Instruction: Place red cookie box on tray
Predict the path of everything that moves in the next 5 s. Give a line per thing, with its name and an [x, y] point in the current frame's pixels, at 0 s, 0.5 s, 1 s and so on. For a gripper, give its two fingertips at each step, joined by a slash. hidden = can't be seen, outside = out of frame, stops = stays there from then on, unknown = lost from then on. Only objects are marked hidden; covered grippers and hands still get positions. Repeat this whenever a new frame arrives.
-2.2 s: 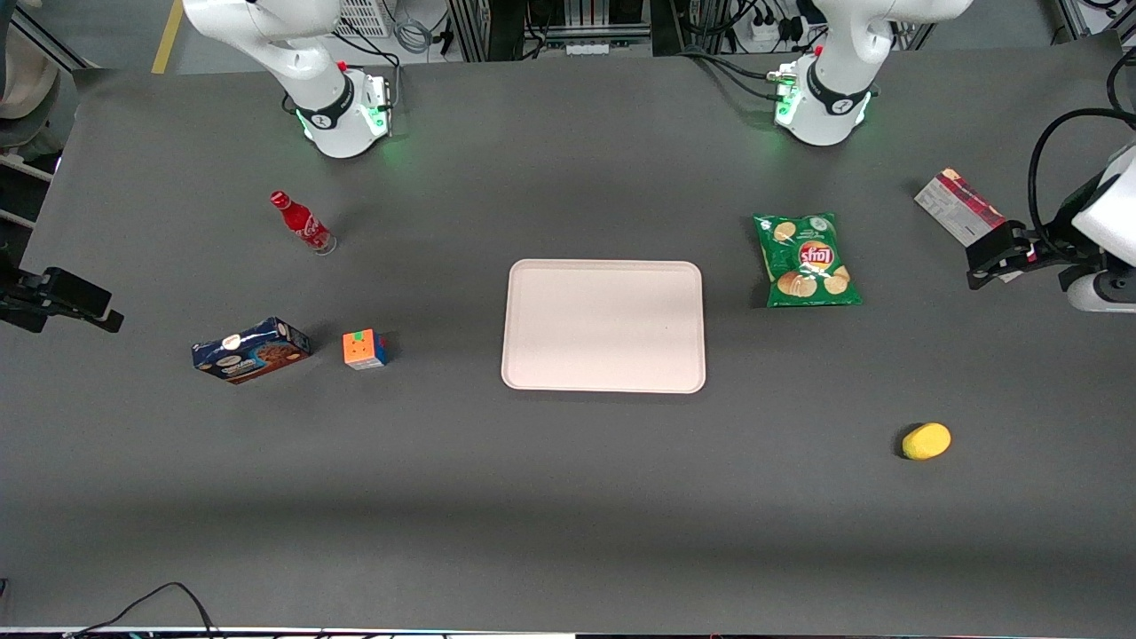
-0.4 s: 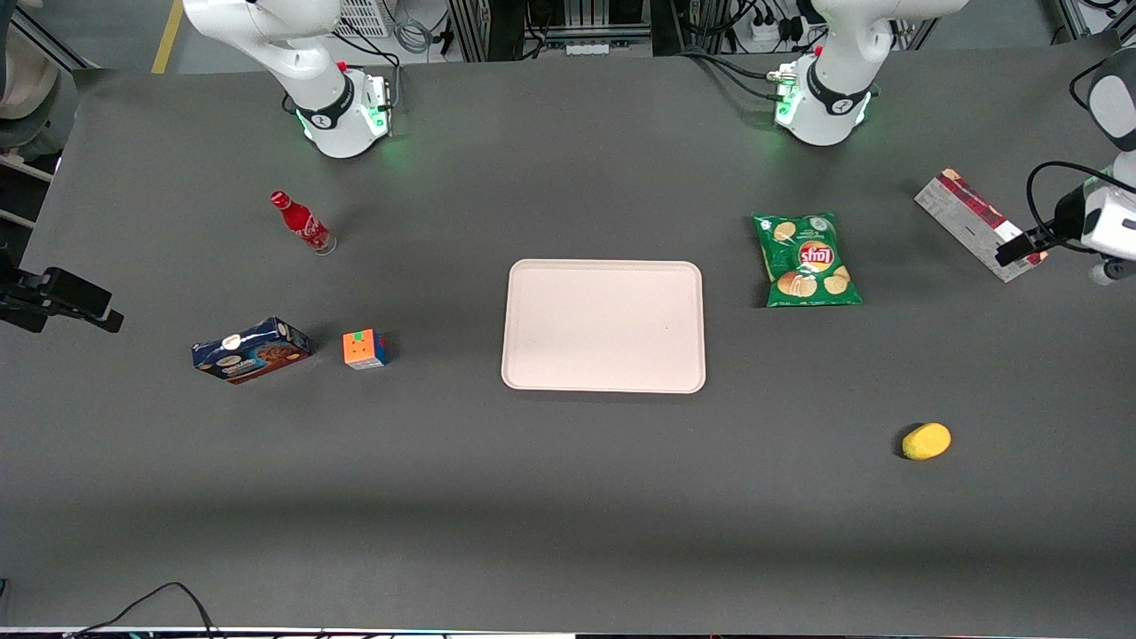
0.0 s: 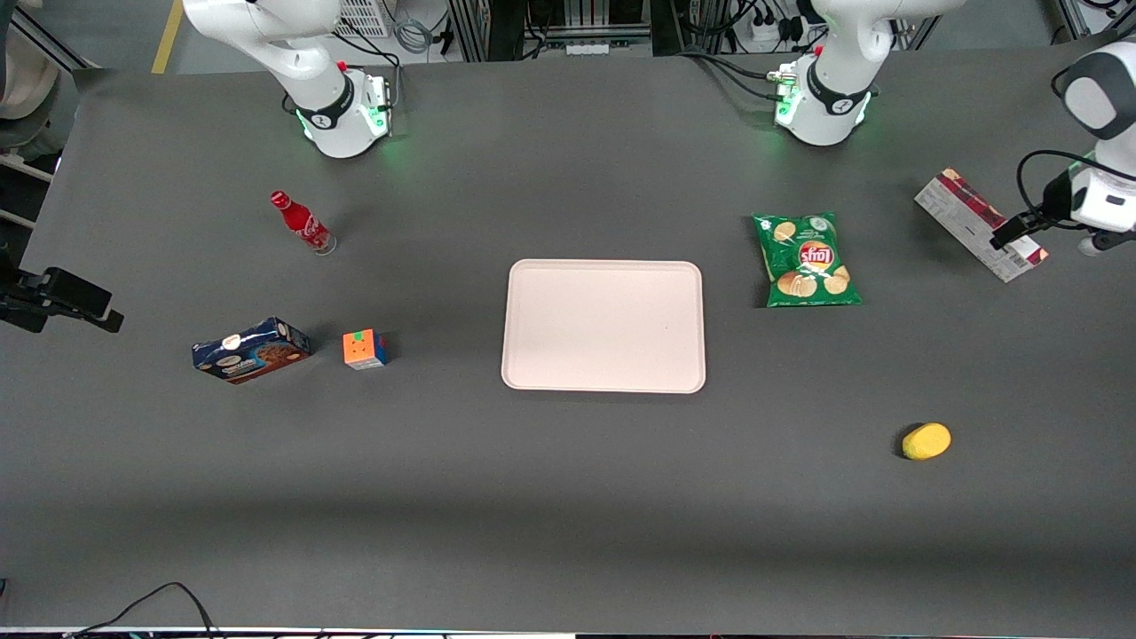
gripper: [996, 244]/[1040, 225] [971, 239]/[1012, 223] [975, 235]/[1017, 218] [976, 235]/[1017, 218] [976, 234]/[1017, 217] [981, 236]/[1025, 218] [1034, 234]/[1095, 215] [1041, 230]/[1115, 214] [1036, 229]/[1093, 208] [991, 238]/[1033, 218] [978, 237]/[1018, 217]

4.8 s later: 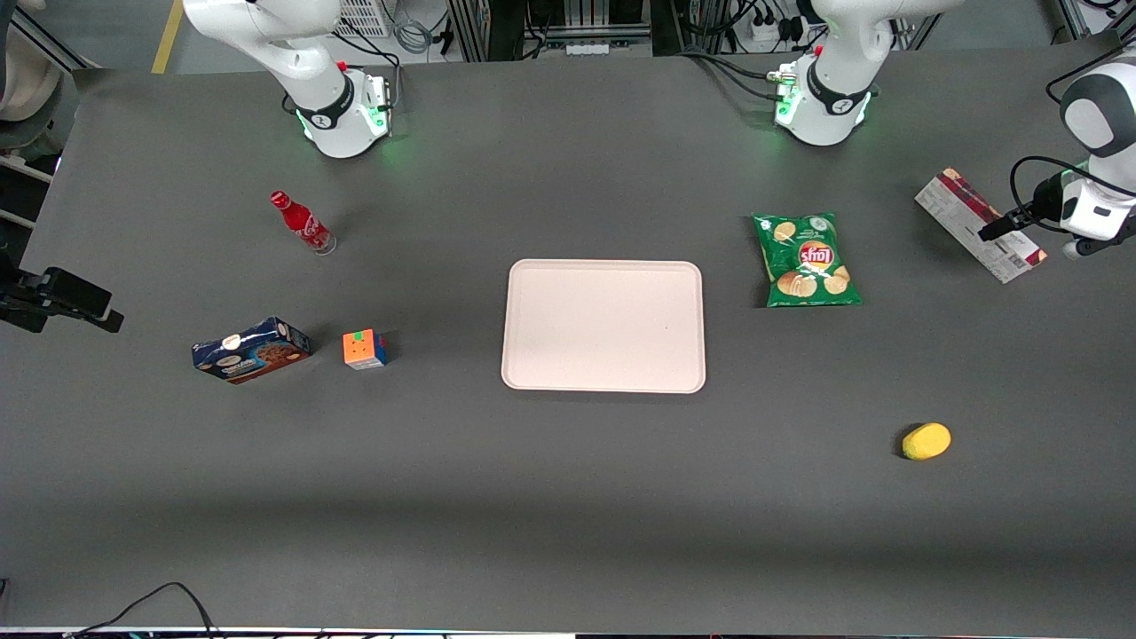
red cookie box: [980, 225] [980, 225] [979, 225] [986, 239] [999, 259] [1009, 279] [941, 290] [789, 312] [728, 330] [690, 330] [681, 320]
gripper: [984, 235]/[1025, 216] [973, 235]/[1012, 216] [972, 236]/[1001, 222] [978, 232]/[989, 227] [988, 238]/[996, 235] [1007, 283]/[1015, 282] [941, 293]/[950, 293] [786, 316]/[794, 316] [720, 340]/[727, 339] [683, 331]/[689, 331] [675, 320]/[681, 321]

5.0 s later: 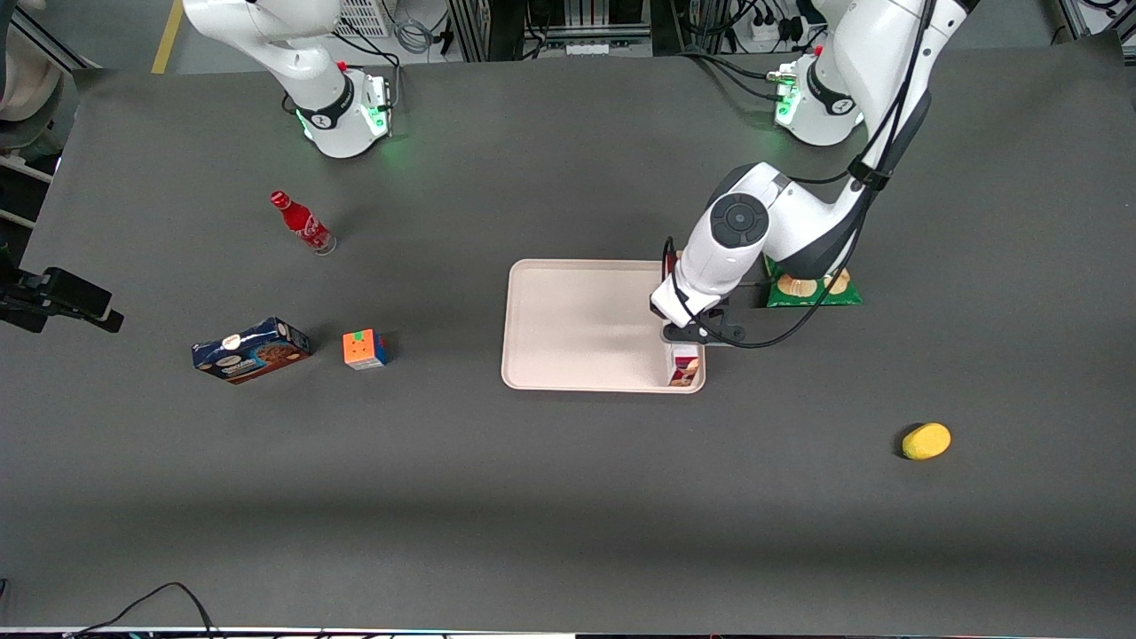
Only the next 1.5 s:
gripper: [675, 321]/[681, 321] [660, 322]/[685, 323] [663, 350]/[713, 349] [829, 396]/[895, 395]

